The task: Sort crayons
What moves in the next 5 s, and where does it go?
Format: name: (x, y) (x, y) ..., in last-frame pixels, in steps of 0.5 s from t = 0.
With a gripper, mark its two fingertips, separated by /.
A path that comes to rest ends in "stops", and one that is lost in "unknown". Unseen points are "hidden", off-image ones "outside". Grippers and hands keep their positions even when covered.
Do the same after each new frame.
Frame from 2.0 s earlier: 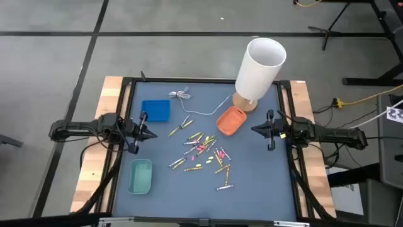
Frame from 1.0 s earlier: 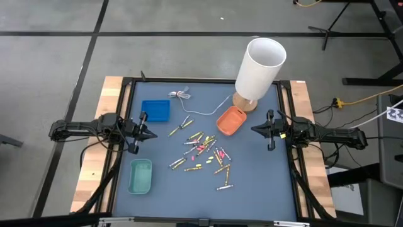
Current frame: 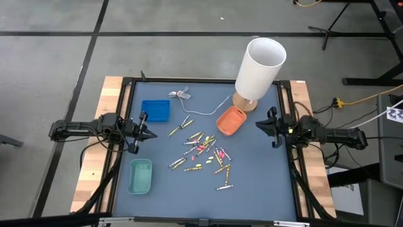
robot's right gripper: (256, 124)/(256, 123) (259, 125)/(257, 119) (233, 138)/(231, 133) (226, 153)/(227, 147) (227, 159)/(229, 154) (227, 159)/(229, 153) (227, 159)/(229, 153) (227, 158)/(229, 154) (228, 157)/(229, 155) stops

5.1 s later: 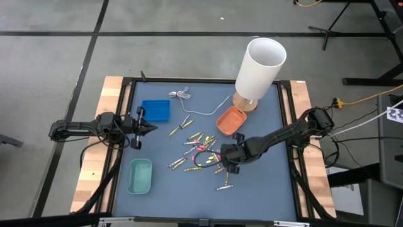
yellow-wrapped crayon: (187, 124) (187, 124) (187, 124) (187, 124) (187, 124) (187, 124) (187, 124) (187, 124) (189, 126) (192, 129) (194, 130)
robot's left gripper: (158, 127)/(158, 127) (158, 123)/(158, 123) (156, 124)/(156, 124) (160, 122)/(159, 127) (171, 124)/(171, 128) (174, 128)/(174, 132) (172, 130)/(173, 134) (171, 133)/(172, 137) (171, 135)/(171, 137) (171, 136)/(171, 136) (172, 133)/(172, 134)
robot's right gripper: (228, 153)/(229, 152) (235, 126)/(235, 125) (235, 121)/(235, 120) (232, 121)/(232, 120) stops

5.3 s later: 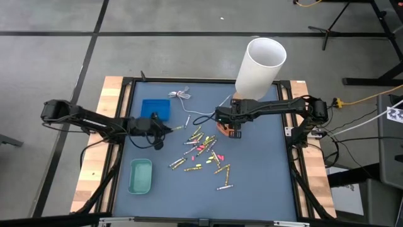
yellow-wrapped crayon: (177, 128) (171, 117) (160, 110) (159, 113) stops
robot's left gripper: (173, 130)/(173, 130) (166, 117)/(167, 117) (155, 113)/(156, 113) (156, 110)/(158, 113) (172, 124)/(172, 128) (180, 149)/(179, 153) (192, 164)/(192, 168) (193, 168)/(192, 172) (191, 169)/(191, 172) (190, 170)/(190, 170) (188, 167)/(188, 167)

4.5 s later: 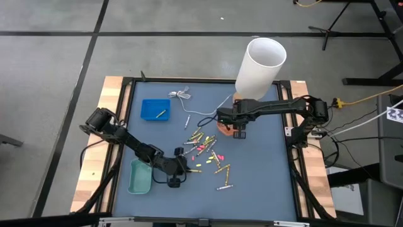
yellow-wrapped crayon: (193, 170) (191, 166) (167, 173) (140, 185) (141, 182) (142, 180) hidden (148, 177) stops
white-wrapped crayon: (225, 187) (225, 187) (225, 187) (225, 187) (225, 187) (225, 187) (225, 187) (225, 187) (225, 187) (225, 187) (223, 179)
robot's left gripper: (190, 170)/(190, 170) (188, 167)/(188, 167) (161, 175)/(161, 175) (135, 185)/(135, 185) (135, 179)/(135, 180) (142, 172)/(143, 175) (151, 173)/(151, 176) stops
robot's right gripper: (238, 123)/(238, 118) (237, 128)/(238, 122) (234, 143)/(233, 137) (231, 148)/(231, 142) (232, 150)/(231, 144) (232, 173)/(230, 166) (232, 190)/(230, 184) (231, 191)/(230, 185) (231, 187)/(230, 181) (232, 188)/(231, 182) (232, 186)/(232, 185)

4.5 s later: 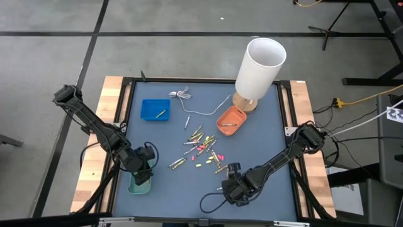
white-wrapped crayon: (225, 187) (223, 179) (221, 170) (219, 162) hidden (227, 123) (226, 123) (226, 123) (226, 123) hidden hidden
robot's left gripper: (152, 172)/(153, 176) (152, 172)/(153, 176) (152, 172)/(153, 176) (152, 172)/(153, 176) (152, 172)/(153, 176) (152, 172)/(153, 176) (152, 172)/(153, 176) (154, 170)/(155, 173) (166, 155)/(167, 159) (178, 158)/(178, 162) (177, 164)/(177, 168)
robot's right gripper: (232, 188)/(231, 182) (232, 186)/(232, 185) (229, 182)/(229, 181) (226, 157)/(226, 156) (232, 126)/(232, 126) (239, 116)/(239, 116) (234, 117)/(234, 117) (234, 120)/(234, 115) (235, 118)/(235, 113) (237, 122)/(237, 117) (236, 129)/(235, 123)

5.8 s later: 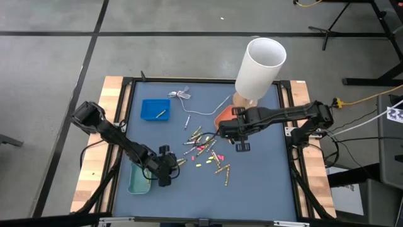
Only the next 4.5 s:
yellow-wrapped crayon: (179, 164) (180, 165) (181, 167) (188, 162) (194, 154) (195, 141) hidden hidden hidden (154, 114)
robot's left gripper: (176, 166)/(176, 170) (176, 167)/(176, 169) (176, 167)/(176, 168) (181, 166)/(181, 166) (191, 153)/(191, 153) (186, 129)/(186, 129) (173, 113)/(173, 114) (159, 106)/(159, 106) (154, 105)/(154, 106) (160, 107)/(162, 111)
robot's right gripper: (236, 134)/(235, 129) (236, 143)/(236, 137) (236, 157)/(235, 151) (236, 162)/(235, 156) (237, 162)/(235, 156) (237, 162)/(235, 156) (237, 162)/(235, 156) (241, 161)/(239, 155) (235, 165)/(234, 159) (230, 171)/(228, 167)

